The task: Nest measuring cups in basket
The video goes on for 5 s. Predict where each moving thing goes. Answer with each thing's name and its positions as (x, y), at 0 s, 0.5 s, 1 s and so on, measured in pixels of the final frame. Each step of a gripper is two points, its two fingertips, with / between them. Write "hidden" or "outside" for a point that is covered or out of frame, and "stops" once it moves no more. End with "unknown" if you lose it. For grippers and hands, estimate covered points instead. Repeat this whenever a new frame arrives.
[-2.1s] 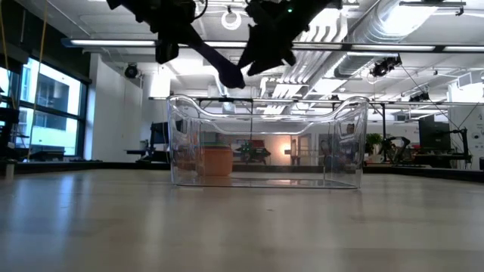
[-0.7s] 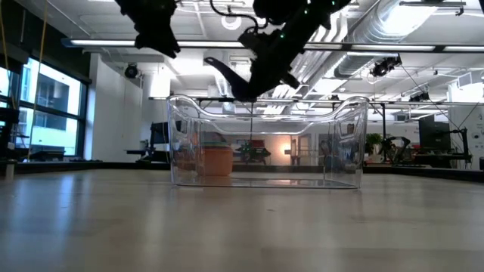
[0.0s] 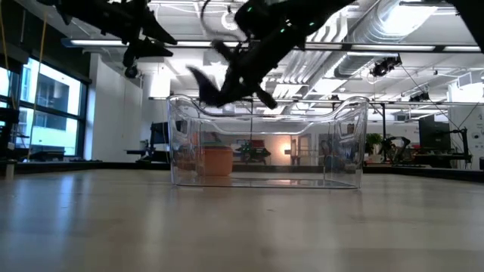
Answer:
small dark purple measuring cup: (207, 90) (210, 124) (210, 135) (210, 141) (210, 141) (210, 141) (210, 141) (210, 141) (211, 141) (213, 143) (215, 146)
robot's left gripper: (173, 54)/(177, 44) (176, 45)/(179, 35) (177, 43)/(179, 33) (173, 52)/(176, 43) (159, 107)/(159, 107) (181, 155)/(181, 155) (196, 149)/(196, 149) (194, 156)/(194, 156) (196, 152)/(196, 152) (189, 158)/(189, 158) (175, 154)/(175, 154)
robot's right gripper: (215, 103)/(215, 103) (221, 135)/(221, 135) (219, 134)/(225, 138) (228, 120)/(239, 127) (298, 126)/(298, 126) (301, 118)/(301, 118) (273, 117)/(273, 117) (248, 142)/(248, 142) (227, 148)/(227, 148) (218, 149)/(218, 149) (225, 139)/(225, 139)

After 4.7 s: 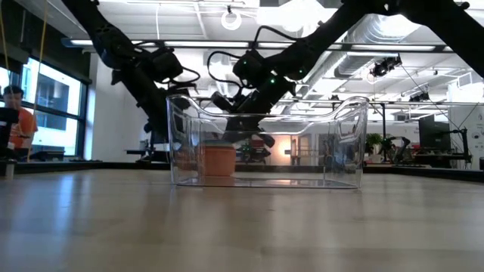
small dark purple measuring cup: (213, 144) (216, 147) (216, 147) (216, 147) (216, 147) (216, 147) (217, 147) (219, 147) (220, 146) (225, 85) (257, 52)
orange measuring cup with nested colorful cups: (217, 159) (217, 159) (217, 159) (217, 159) (217, 159) (217, 159) (218, 159) (220, 159) (220, 157) (224, 96) (254, 67)
robot's left gripper: (188, 148)/(188, 148) (182, 142)/(182, 142) (190, 122)/(192, 119) (178, 133)/(188, 113) (196, 159)/(211, 137) (206, 166)/(220, 142) (218, 165)/(230, 141) (221, 163)/(230, 144) (223, 155)/(226, 148) (221, 87)/(221, 81) (256, 37)/(258, 29)
robot's right gripper: (220, 147)/(220, 147) (240, 122)/(240, 122) (290, 119)/(290, 119) (285, 105)/(285, 105) (285, 105)/(285, 105) (284, 104)/(284, 104) (284, 104)/(284, 104) (284, 104)/(284, 104) (283, 103)/(283, 103) (287, 80)/(287, 80) (299, 60)/(299, 60)

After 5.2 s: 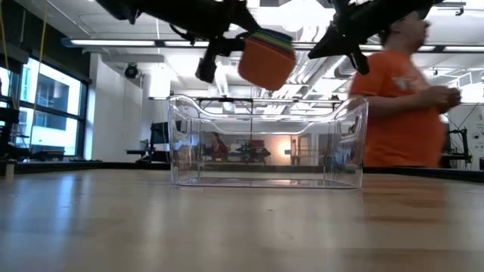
small dark purple measuring cup: (272, 44) (289, 82) (299, 104) (312, 123) (328, 130) (341, 134) (337, 134) (333, 134) (332, 133) stops
orange measuring cup with nested colorful cups: (268, 60) (281, 98) (291, 120) (303, 136) (321, 145) (336, 151) (333, 151) (332, 151) stops
clear plastic basket: (267, 146) (267, 146) (267, 146) (267, 146) (274, 146) (281, 146) stops
robot's left gripper: (264, 48)/(267, 40) (285, 76)/(290, 69) (281, 91)/(286, 84) (307, 111)/(312, 104) (312, 132)/(317, 124) (315, 147)/(329, 128) (315, 151)/(333, 128) (317, 158)/(339, 133) (322, 161)/(343, 135) stops

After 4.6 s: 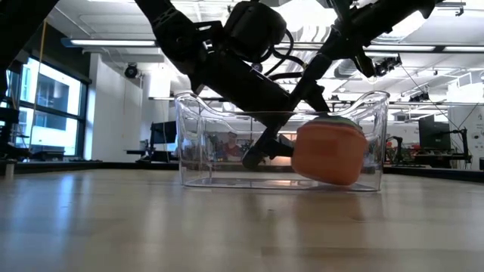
orange measuring cup with nested colorful cups: (329, 151) (329, 154) (328, 156) (328, 156) (328, 156) (332, 156) (337, 156) stops
robot's left gripper: (324, 161)/(344, 135) (323, 161)/(345, 135) (320, 165)/(348, 130) (320, 165)/(348, 129) (320, 165)/(349, 129) (322, 165)/(351, 128) (319, 170)/(348, 133) (319, 157)/(346, 120) (318, 159)/(346, 121) (297, 155)/(329, 123) (293, 159)/(326, 127)

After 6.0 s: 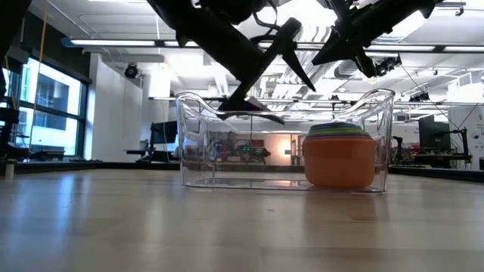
robot's left gripper: (286, 123)/(314, 92) (270, 35)/(288, 0) outside outside outside outside outside (125, 20)/(125, 20) (130, 40)/(130, 40) (129, 48)/(129, 48) (130, 51)/(130, 51)
robot's right gripper: (312, 64)/(312, 64) (312, 64)/(312, 64) (311, 57)/(311, 57) (323, 25)/(323, 25) (324, 22)/(324, 22) (324, 22)/(324, 22) (327, 23)/(327, 23) (333, 17)/(333, 17) outside outside outside

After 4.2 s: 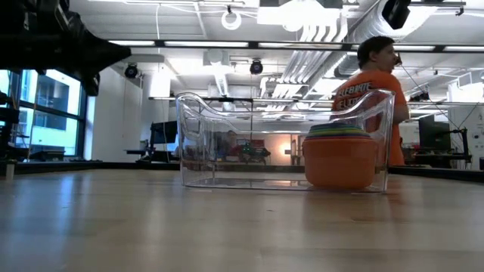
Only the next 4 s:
robot's left gripper: (131, 54)/(131, 54) (129, 48)/(129, 48) (130, 51)/(130, 51) (129, 65)/(129, 65) (129, 68)/(128, 67) (128, 67)/(128, 67) (123, 61)/(122, 61) stops
robot's right gripper: outside outside outside outside (391, 38)/(391, 38) (396, 55)/(396, 55) stops

